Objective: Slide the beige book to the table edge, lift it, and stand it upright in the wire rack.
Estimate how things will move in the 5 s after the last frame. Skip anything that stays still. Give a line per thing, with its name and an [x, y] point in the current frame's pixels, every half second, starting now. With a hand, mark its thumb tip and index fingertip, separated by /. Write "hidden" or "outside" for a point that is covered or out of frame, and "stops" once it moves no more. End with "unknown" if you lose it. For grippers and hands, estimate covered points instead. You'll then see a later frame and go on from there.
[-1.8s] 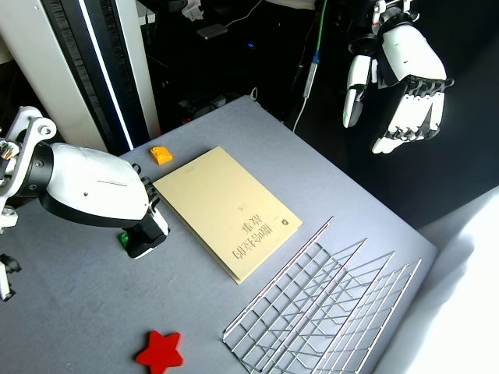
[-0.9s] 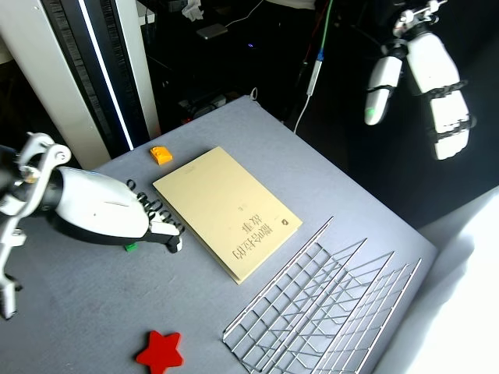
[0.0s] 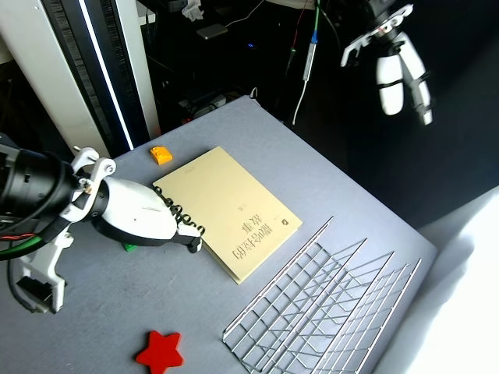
beige book: [227, 212] [232, 208] [239, 203] [251, 194] [262, 186] [271, 181] [278, 174] [286, 168] [292, 163] [296, 159] [299, 156]
left robot hand: [157, 206]/[178, 219] [164, 201]/[184, 214] [174, 195]/[193, 207] [189, 187]/[208, 198] [202, 177]/[221, 189] [212, 169]/[230, 181] [223, 162]/[240, 173] [237, 152]/[253, 164] [242, 147]/[257, 158] [246, 143]/[261, 153] [249, 138]/[265, 148]
right robot hand: [392, 113]/[428, 123] [374, 113]/[409, 127] [369, 106]/[401, 126] [380, 93]/[404, 122] [379, 97]/[395, 128] [360, 108]/[380, 133] [346, 110]/[373, 133] [355, 109]/[375, 129] [360, 110]/[376, 129] [364, 109]/[380, 129] [363, 109]/[382, 129]

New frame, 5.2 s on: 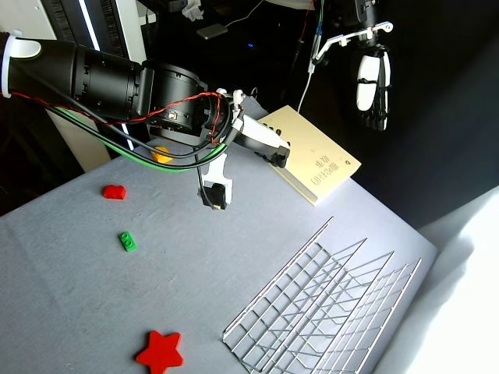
left robot hand: [251, 136]/[266, 146] [252, 143]/[268, 153] [258, 142]/[273, 151] [258, 141]/[274, 151] [254, 144]/[272, 155] [250, 147]/[270, 159] [239, 160]/[264, 174] [226, 174]/[257, 192] [211, 187]/[249, 208] [189, 194]/[233, 221] [157, 208]/[209, 249]
right robot hand: [363, 109]/[382, 129] [363, 111]/[383, 131] [365, 110]/[384, 131] [365, 111]/[385, 131] [363, 114]/[383, 135] [361, 117]/[380, 138] [354, 125]/[373, 144] [345, 133]/[366, 150] [337, 141]/[358, 155] [331, 142]/[352, 153] [324, 143]/[346, 153]

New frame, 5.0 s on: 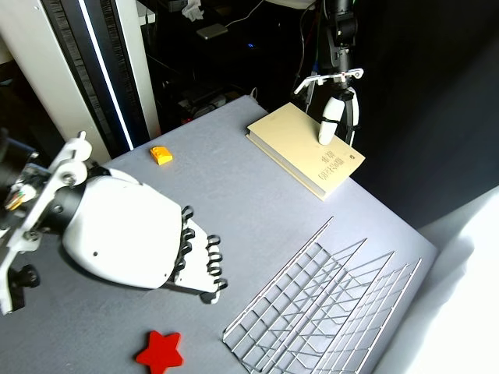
beige book: [305, 150] [302, 151] [302, 149] [341, 139] [383, 126] [431, 99] [450, 70] [425, 63] [403, 77] [392, 102] [379, 126]
left robot hand: [157, 208]/[209, 249] [154, 219]/[200, 260] [154, 212]/[203, 250] [152, 216]/[201, 252] [151, 220]/[199, 258] [148, 225]/[194, 278] [146, 232]/[184, 299] [143, 234]/[177, 303] [143, 237]/[176, 306] [139, 238]/[171, 306] [138, 238]/[171, 306]
right robot hand: [324, 143]/[346, 153] [320, 144]/[342, 154] [320, 143]/[342, 153] [347, 126]/[380, 135] [377, 108]/[419, 113] [419, 80]/[458, 72] [441, 38]/[481, 32] [418, 23]/[466, 20] [405, 24]/[456, 19] [398, 53]/[448, 50] [378, 93]/[426, 96]

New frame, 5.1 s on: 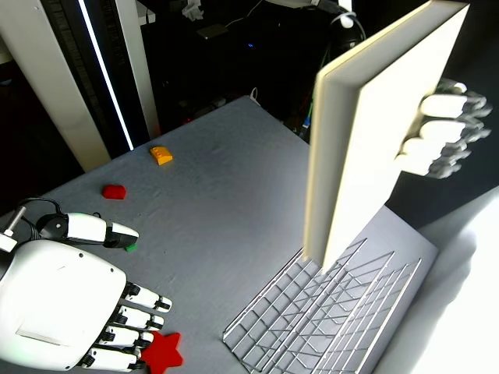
beige book: [377, 131] [354, 161] [341, 180] [343, 192] [338, 203] [332, 214] [326, 220] [319, 226] [323, 223] [327, 225] [331, 238]
left robot hand: [138, 238]/[171, 305] [142, 234]/[176, 302] [142, 233]/[177, 301] [146, 231]/[180, 297] [148, 230]/[183, 296] [151, 230]/[186, 295] [151, 229]/[187, 293] stops
right robot hand: [374, 101]/[422, 105] [354, 135]/[400, 142] [344, 152]/[389, 161] [345, 162]/[389, 173] [342, 172]/[380, 185] [338, 181]/[372, 196] [331, 187]/[363, 203] [324, 193]/[354, 210] [321, 193]/[357, 209] [320, 188]/[372, 210] [331, 164]/[426, 216]

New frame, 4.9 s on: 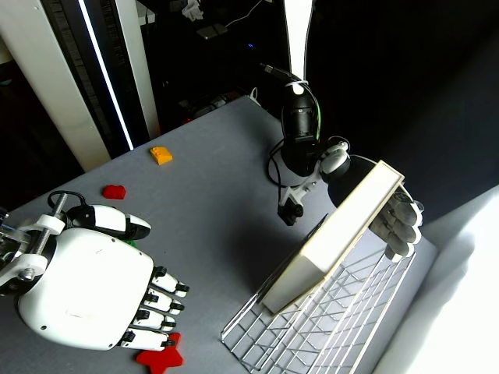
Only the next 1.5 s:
left robot hand: [150, 229]/[188, 291] [147, 231]/[186, 293] [157, 221]/[198, 276] [159, 233]/[193, 278]
right robot hand: [326, 170]/[417, 221] [349, 140]/[460, 193] [371, 111]/[465, 149] [352, 99]/[407, 138]

